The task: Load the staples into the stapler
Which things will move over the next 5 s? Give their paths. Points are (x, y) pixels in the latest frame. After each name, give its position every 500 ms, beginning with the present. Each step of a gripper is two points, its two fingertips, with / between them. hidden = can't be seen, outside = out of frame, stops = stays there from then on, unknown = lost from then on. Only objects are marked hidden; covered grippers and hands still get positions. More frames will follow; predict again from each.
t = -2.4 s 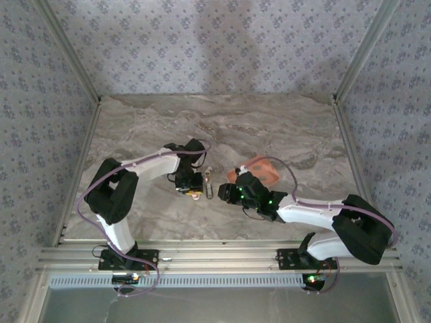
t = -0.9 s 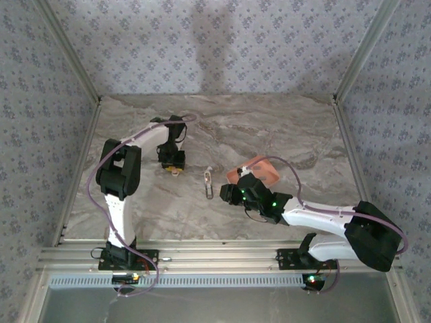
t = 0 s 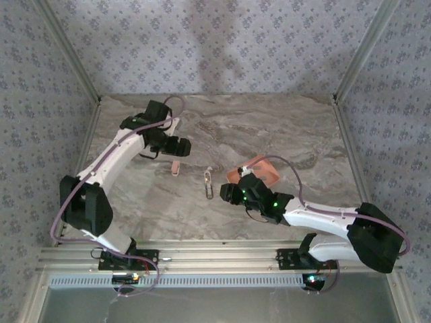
robot's left gripper: (168, 149)/(187, 152) (189, 158)/(199, 172) (206, 161)/(208, 176) (209, 171)/(208, 186) (209, 176)/(207, 190) (211, 185)/(207, 200) (208, 178)/(211, 192) (189, 185)/(201, 186) (194, 192)/(202, 188) (201, 194)/(207, 189) (202, 191)/(207, 187)
robot's right gripper: (222, 189)/(229, 190) (224, 187)/(232, 188) (227, 189)/(235, 190) (233, 188)/(241, 189) (236, 187)/(244, 189) (236, 188)/(244, 189) (233, 189)/(241, 190) (221, 186)/(229, 188) (214, 186)/(220, 188) (211, 187)/(217, 190) (211, 188)/(216, 190)

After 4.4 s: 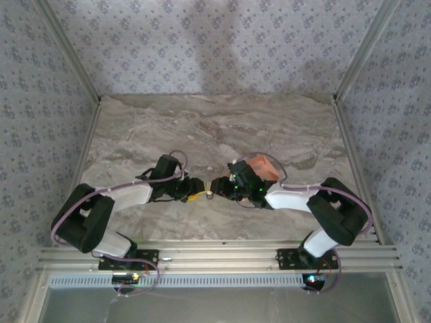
pink tray of staples: (253, 177) (253, 177) (253, 177) (253, 177) (253, 177) (253, 177) (253, 177) (253, 177) (252, 174) (244, 171) (243, 171)
robot's left gripper: (199, 195)/(206, 190) (202, 192)/(207, 188) (204, 192)/(208, 189) (205, 194)/(208, 191) (202, 193)/(208, 190) (192, 176)/(202, 173) (181, 180)/(193, 177) (179, 179)/(191, 176) (176, 178)/(188, 176) (161, 175)/(175, 172) (126, 166)/(151, 162)
robot's right gripper: (211, 187)/(217, 190) (211, 188)/(216, 190) (211, 189)/(215, 191) (211, 190)/(214, 191) (211, 189)/(215, 191) (216, 176)/(225, 178) (231, 172)/(244, 176) (230, 165)/(242, 167) (232, 167)/(237, 167) (224, 173)/(228, 173) (231, 162)/(247, 161)

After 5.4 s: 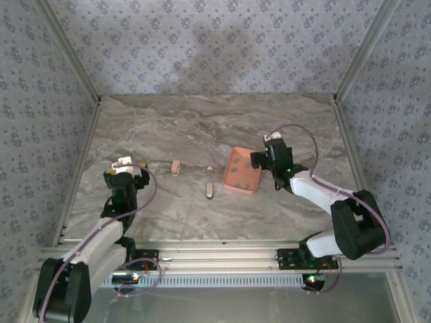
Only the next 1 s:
robot's left gripper: (115, 169)/(140, 165) (122, 162)/(145, 160) (116, 157)/(138, 153)
robot's right gripper: (257, 154)/(280, 151) (279, 150)/(303, 149) (286, 157)/(309, 157)

